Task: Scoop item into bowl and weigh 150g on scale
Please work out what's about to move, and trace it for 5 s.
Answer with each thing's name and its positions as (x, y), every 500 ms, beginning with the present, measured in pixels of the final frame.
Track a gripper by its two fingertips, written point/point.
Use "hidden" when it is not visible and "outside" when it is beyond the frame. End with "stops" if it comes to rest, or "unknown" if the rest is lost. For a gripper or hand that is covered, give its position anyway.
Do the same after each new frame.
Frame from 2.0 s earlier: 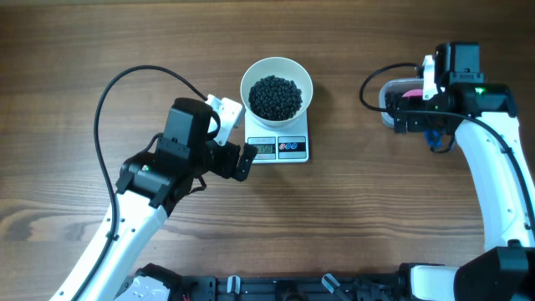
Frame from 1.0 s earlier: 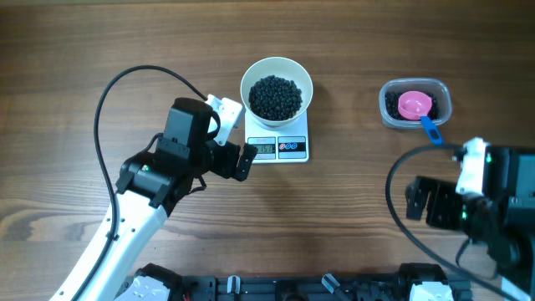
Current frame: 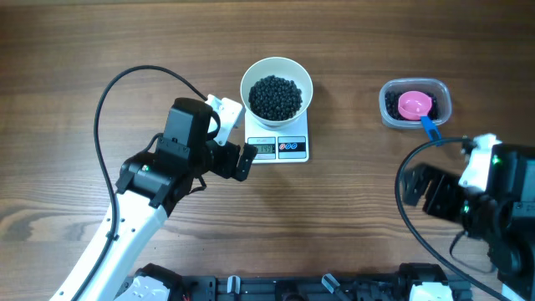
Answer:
robot's right gripper: (405, 170)/(453, 186) (400, 145)/(446, 151) (390, 144)/(436, 141) (387, 149)/(436, 142) (383, 151)/(432, 145) (376, 157)/(422, 150) stops

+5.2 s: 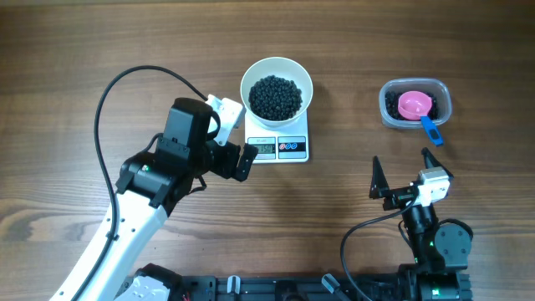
robot's left gripper: (219, 132)/(257, 152) (217, 136)/(255, 155) (161, 123)/(209, 135) (136, 146)/(188, 155) (143, 154)/(192, 162) (146, 148)/(194, 156) (154, 156)/(197, 160) (154, 159)/(197, 162) (152, 159)/(194, 161) stops

